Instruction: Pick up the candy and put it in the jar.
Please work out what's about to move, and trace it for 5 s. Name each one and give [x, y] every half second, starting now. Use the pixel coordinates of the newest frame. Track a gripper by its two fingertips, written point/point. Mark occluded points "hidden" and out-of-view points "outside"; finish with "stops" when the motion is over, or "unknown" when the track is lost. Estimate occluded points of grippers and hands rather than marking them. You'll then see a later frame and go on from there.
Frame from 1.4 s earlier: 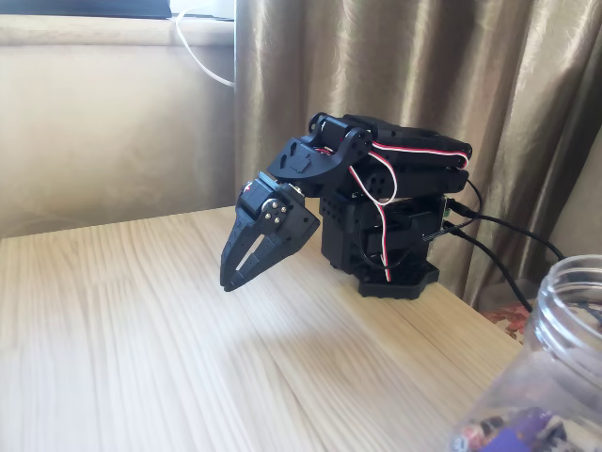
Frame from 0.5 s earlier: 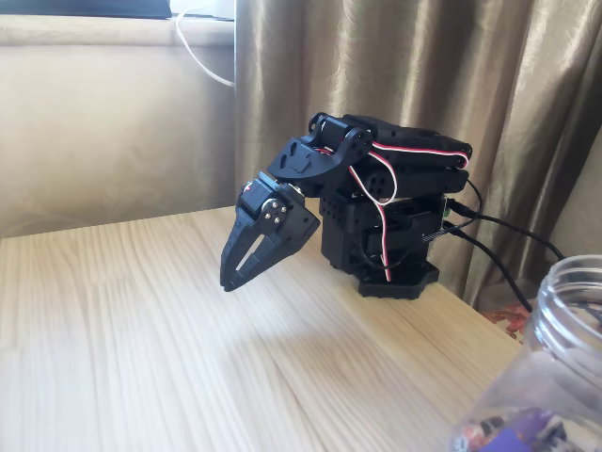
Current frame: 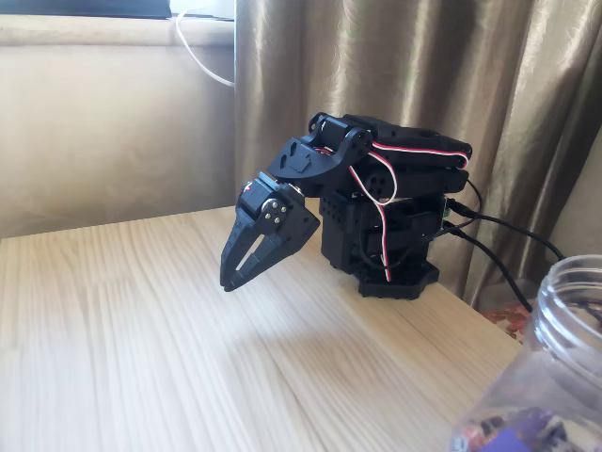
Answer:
purple and orange wrapped candy: hidden hidden hidden [240, 389] [240, 389] [240, 389] [240, 389] [240, 389] [240, 389] [240, 382] [242, 366]
black robot gripper: [222, 284]/[227, 291] [222, 284]/[226, 291] [221, 284]/[226, 291] [224, 289]/[244, 298] [230, 301]/[290, 315] [226, 332]/[291, 342] [201, 355]/[260, 366] [194, 360]/[274, 387] [198, 373]/[281, 403] [215, 385]/[271, 402] [224, 376]/[255, 386]

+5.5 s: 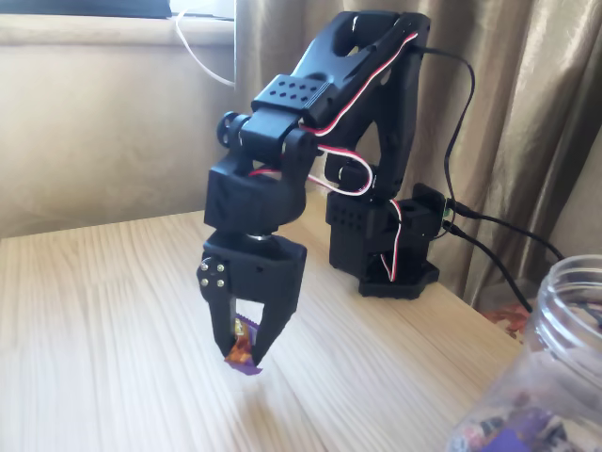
purple and orange wrapped candy: [245, 346] [226, 299] [375, 218] [525, 137] [574, 146] [598, 177] [567, 288] [535, 400] [529, 422] stops
black robot gripper: [228, 357]/[256, 364] [211, 316]/[240, 308] outside outside outside outside outside outside [182, 205]/[186, 214] [199, 235]/[204, 243] [228, 286]/[233, 292]

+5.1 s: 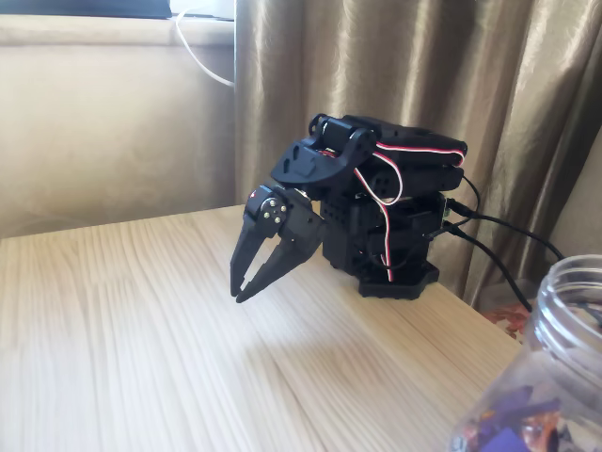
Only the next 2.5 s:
black robot gripper: [234, 296]/[239, 301] [252, 297]/[258, 304] [290, 319]/[297, 326] [328, 342]/[336, 347] [206, 282]/[213, 291] [208, 285]/[214, 292]

